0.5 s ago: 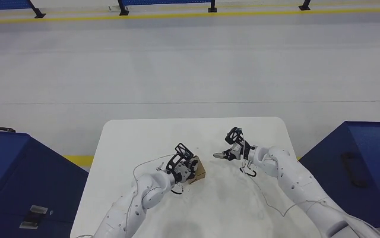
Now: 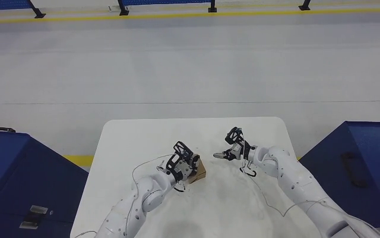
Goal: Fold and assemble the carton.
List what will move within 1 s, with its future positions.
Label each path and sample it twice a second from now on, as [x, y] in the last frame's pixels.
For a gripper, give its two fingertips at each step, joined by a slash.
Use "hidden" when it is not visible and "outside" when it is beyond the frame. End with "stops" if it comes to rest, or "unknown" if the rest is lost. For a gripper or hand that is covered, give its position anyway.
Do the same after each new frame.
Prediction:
robot's left gripper: [201, 159]/[201, 159] [186, 147]/[198, 156] [176, 144]/[203, 166]

